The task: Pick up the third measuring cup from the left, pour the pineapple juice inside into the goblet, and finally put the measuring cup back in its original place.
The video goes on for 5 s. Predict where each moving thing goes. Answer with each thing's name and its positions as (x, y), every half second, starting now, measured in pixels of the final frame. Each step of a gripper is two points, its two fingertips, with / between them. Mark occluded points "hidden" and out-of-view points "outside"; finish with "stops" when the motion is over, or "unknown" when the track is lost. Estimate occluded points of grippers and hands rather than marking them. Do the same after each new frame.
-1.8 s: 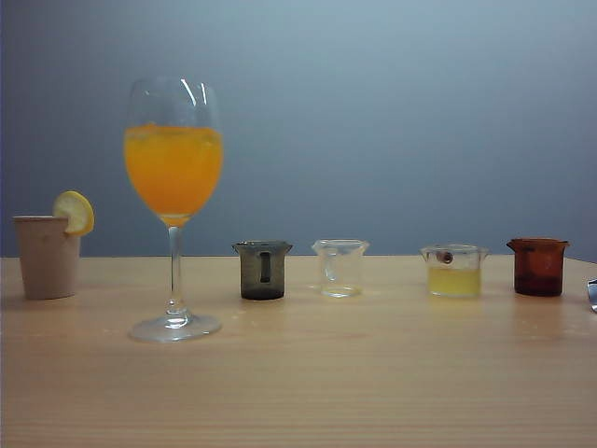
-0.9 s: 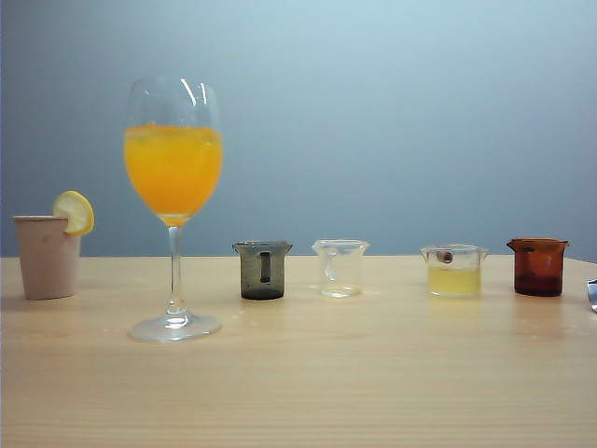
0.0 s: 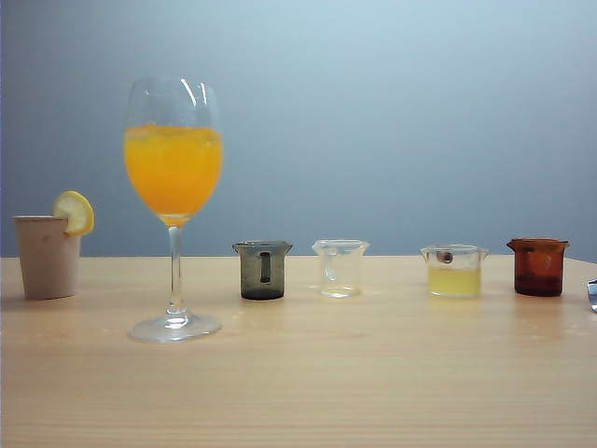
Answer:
robot's right gripper: outside outside (535, 27)/(536, 27) (477, 113)/(478, 113) (456, 224)/(458, 224) (430, 259)/(489, 266) (411, 261)/(482, 269) (437, 269)/(507, 277) (419, 278)/(485, 286) (411, 277)/(475, 283) (419, 275)/(483, 282)

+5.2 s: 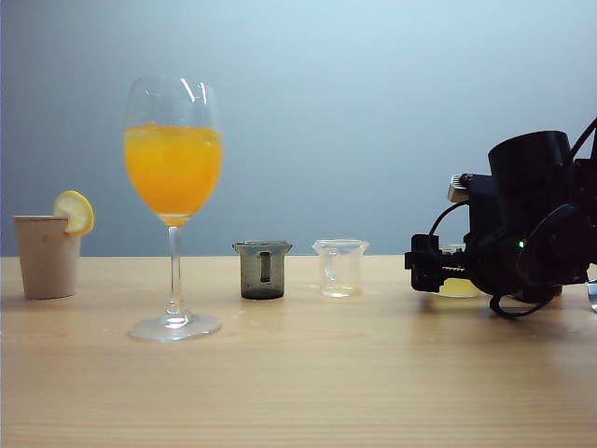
clear measuring cup with wooden handle: (454, 271) (454, 271) (454, 271) (454, 271) (451, 251) (449, 193) (437, 139) (403, 102) (344, 60) (302, 44) (282, 42)
robot's right gripper: (418, 275)/(482, 282) (409, 273)/(471, 279) (420, 274)/(462, 279) (420, 274)/(461, 278) (416, 251)/(456, 255) (414, 202)/(454, 207) (410, 140)/(450, 147) (364, 106)/(404, 116) (303, 67)/(344, 78) (261, 48)/(305, 60) (243, 48)/(288, 55)

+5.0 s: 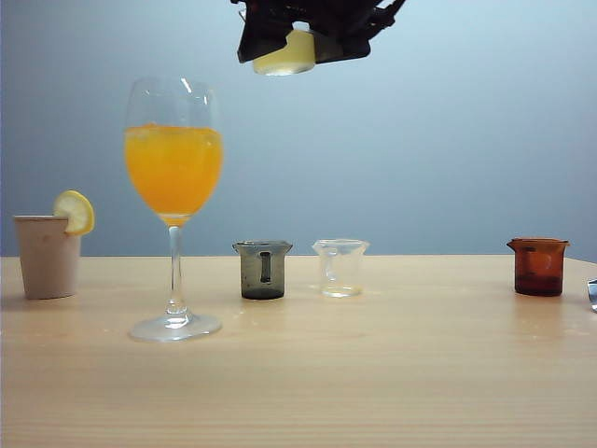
clear measuring cup with wooden handle: (282, 42) (259, 47) (246, 48) (234, 52) (227, 53) (219, 51) (216, 50) (214, 47) (212, 45) stops
robot's right gripper: (243, 48)/(288, 55) (223, 57)/(268, 61) (210, 60)/(254, 60) (199, 67)/(242, 60) (199, 69)/(240, 57) (189, 67)/(227, 48) (191, 69)/(226, 46) (194, 71)/(223, 43) (194, 68)/(222, 36) stops

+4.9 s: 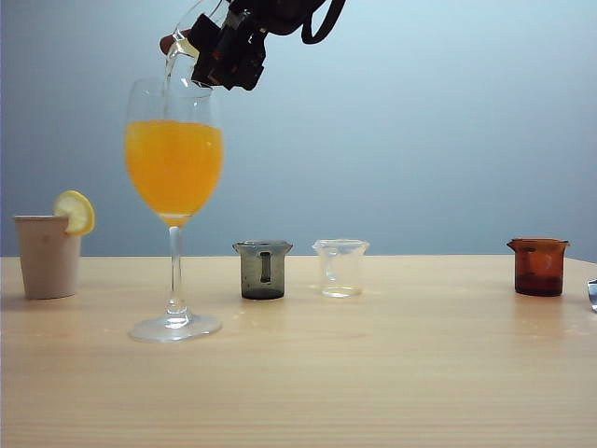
clear measuring cup with wooden handle: (211, 43) (210, 42) (209, 41) (209, 40) (209, 39) (208, 38) (207, 37) (205, 36) (203, 35) (202, 28) (202, 25)
robot's right gripper: (196, 70)/(220, 34) (197, 71)/(219, 33) (199, 72)/(217, 32) (201, 72)/(216, 29) (202, 72)/(214, 28) (204, 74)/(211, 26) (206, 74)/(209, 25) (202, 73)/(202, 22) (203, 73)/(201, 21) (203, 60)/(199, 5) (206, 60)/(196, 4)

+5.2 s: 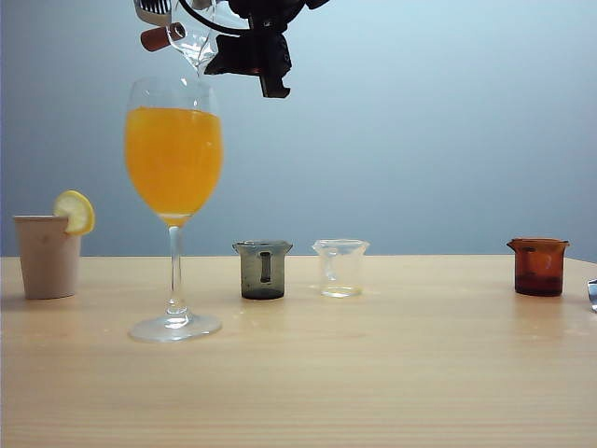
clear measuring cup with wooden handle: (202, 25) (200, 23) (271, 10) (354, 14) (407, 77) (422, 160) (432, 213) (426, 227) (420, 240) (420, 256) (421, 262)
robot's right gripper: (206, 60)/(196, 4) (196, 57)/(206, 9) (215, 37)/(246, 5) (329, 9)/outside (374, 87)/(417, 82) (388, 182)/(431, 177) (403, 229)/(446, 225) (398, 243)/(439, 240) (390, 248)/(430, 245) (390, 264)/(430, 261) (391, 273)/(431, 269)

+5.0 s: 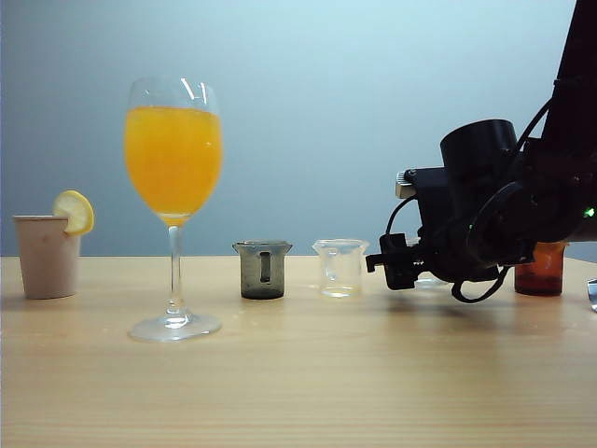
robot's left gripper: outside outside outside outside outside outside outside outside outside outside (26, 129)/(26, 129)
robot's right gripper: (391, 271)/(431, 268) (390, 276)/(432, 272) (385, 278)/(435, 273) (401, 278)/(455, 272) (430, 257)/(432, 257) (444, 219)/(445, 219) (478, 149)/(480, 150) (521, 78)/(522, 79) (590, 75)/(592, 75) outside outside

